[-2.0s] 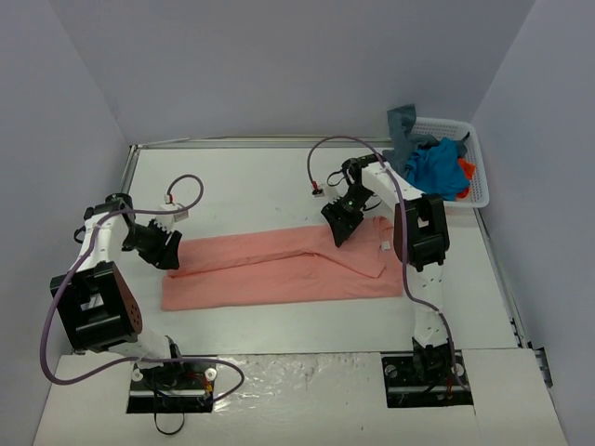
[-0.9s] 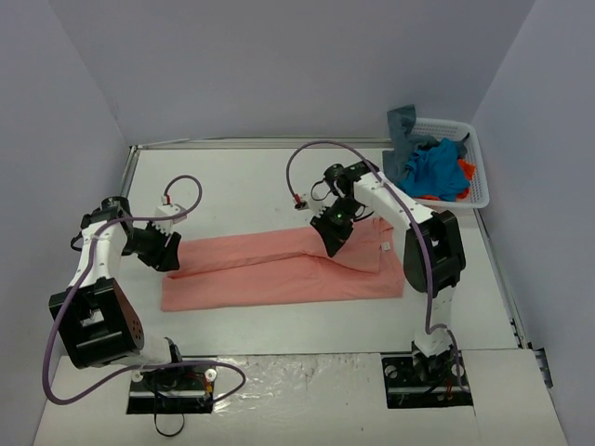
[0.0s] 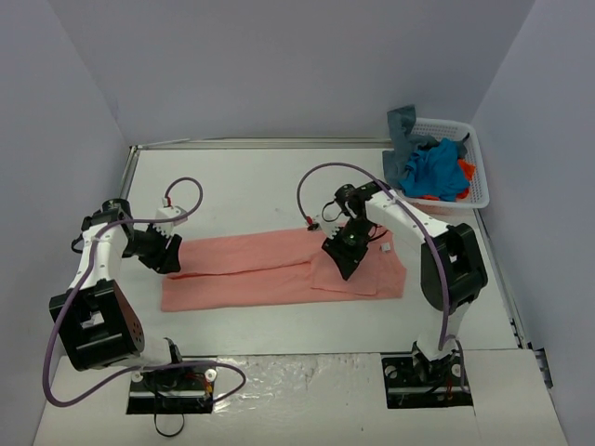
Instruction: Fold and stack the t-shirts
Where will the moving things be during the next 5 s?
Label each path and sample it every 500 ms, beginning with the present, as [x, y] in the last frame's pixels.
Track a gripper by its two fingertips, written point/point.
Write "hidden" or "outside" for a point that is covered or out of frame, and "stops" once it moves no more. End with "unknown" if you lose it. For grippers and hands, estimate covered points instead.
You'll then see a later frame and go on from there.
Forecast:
salmon pink t-shirt: [288, 266] [285, 261] [274, 247] [263, 234] [263, 232] [263, 232] [263, 232] [266, 233] [271, 233] stops
robot's left gripper: [171, 263]/[179, 270] [173, 264]/[181, 269] [172, 263]/[180, 269] [168, 263]/[177, 268] [172, 260]/[181, 265] [182, 270]/[183, 270] [187, 276]/[187, 276] [193, 281]/[193, 281] [211, 291]/[211, 291] [252, 299]/[252, 299] [255, 295]/[255, 295]
robot's right gripper: [345, 279]/[348, 274] [361, 276]/[361, 276] [353, 248]/[353, 248] [326, 186]/[326, 186] [319, 166]/[319, 166] [350, 157]/[350, 157] [407, 224]/[407, 224] [414, 224]/[414, 224] [409, 229]/[409, 229] [408, 229]/[408, 229] [400, 230]/[400, 230]

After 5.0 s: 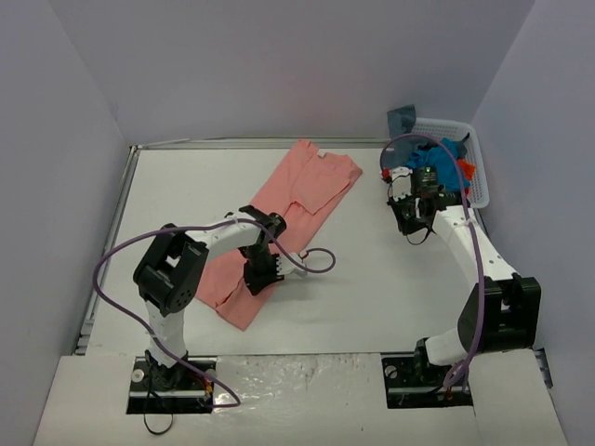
salmon pink t-shirt: [272, 234] [276, 236] [290, 241] [303, 234] [306, 228] stops
robot's left gripper: [255, 296]/[255, 296] [259, 301]/[259, 301] [297, 306]/[297, 306] [329, 290]/[329, 290] [335, 283]/[335, 283] [331, 267]/[331, 267] [331, 266]/[331, 273] [265, 242]/[270, 255] [189, 232]/[216, 247] [170, 222]/[201, 230] [159, 228]/[191, 233]
robot's right gripper: [400, 230]/[400, 230] [394, 230]/[394, 230] [394, 231]/[394, 231] [391, 235]/[391, 235] [393, 234]/[393, 234] [392, 234]/[392, 234] [389, 238]/[389, 238] [385, 241]/[389, 238] [378, 238]/[408, 228] [383, 231]/[414, 228] [387, 245]/[417, 243]

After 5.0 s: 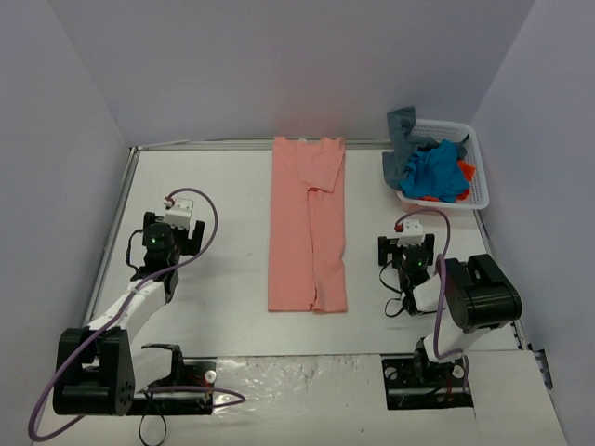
robot's left gripper: [159, 228]/[191, 233] [158, 224]/[190, 228] [166, 227]/[197, 232] stops
robot's right gripper: [387, 245]/[417, 243] [390, 234]/[420, 234] [394, 226]/[424, 228] stops

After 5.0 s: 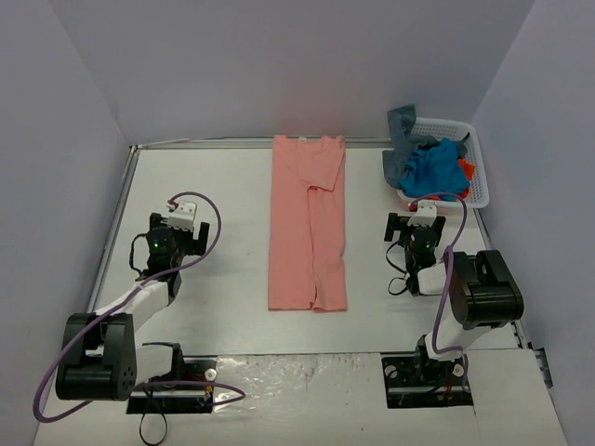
robot's left gripper: [168, 227]/[199, 232] [163, 218]/[194, 223] [157, 192]/[191, 197] [155, 203]/[188, 198] [178, 198]/[208, 193] [171, 197]/[201, 186] [169, 216]/[198, 202] [183, 227]/[212, 215] [189, 220]/[217, 208] [188, 217]/[216, 204] [183, 221]/[211, 208]

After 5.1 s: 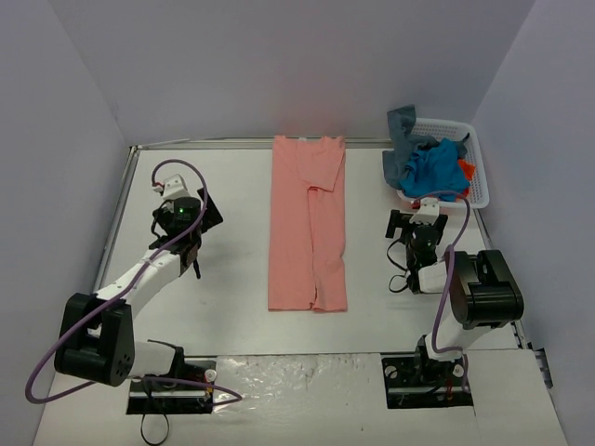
robot's left gripper: [182, 222]/[210, 209] [181, 223]/[209, 209] [182, 227]/[209, 214] [205, 232]/[232, 219] [233, 262]/[257, 253] [248, 277]/[265, 270] [253, 292]/[267, 287] [265, 300]/[275, 297] [274, 301]/[282, 299] stops
robot's right gripper: [396, 219]/[426, 222] [377, 212]/[408, 211] [350, 215]/[381, 209] [330, 206]/[361, 207] [326, 254]/[352, 262] [340, 261]/[364, 273] [343, 275]/[366, 288] [344, 285]/[365, 298] [344, 287]/[364, 299] [343, 295]/[354, 301] [332, 294]/[339, 298]

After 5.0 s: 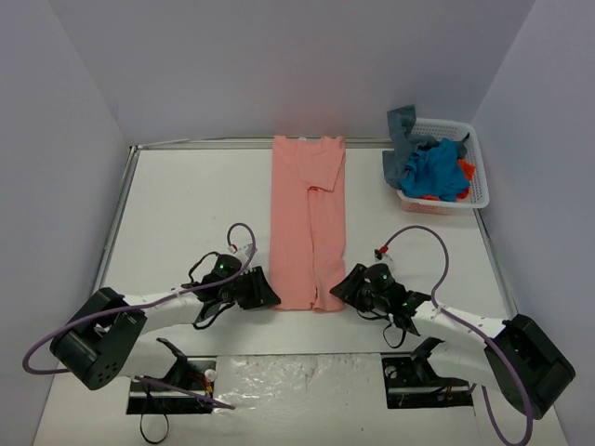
salmon pink t-shirt: [307, 224] [307, 224] [307, 225] [308, 228] [306, 231] [305, 228] [306, 220] [306, 210] [306, 206] stops
robot's left gripper: [274, 302]/[278, 300] [273, 303]/[277, 302] [274, 303]/[274, 303] [269, 307]/[269, 307] [265, 309]/[265, 309] [265, 293]/[265, 293] [267, 277]/[267, 277] [268, 257]/[268, 257] [265, 238]/[265, 238] [275, 229]/[275, 229] [281, 212]/[281, 212]
robot's right gripper: [333, 294]/[339, 298] [338, 306]/[344, 309] [343, 309]/[343, 309] [348, 312]/[348, 312] [345, 311]/[345, 311] [343, 300]/[343, 300] [340, 281]/[340, 281] [337, 261]/[337, 261] [345, 239]/[345, 239] [348, 228]/[348, 228] [348, 216]/[348, 216]

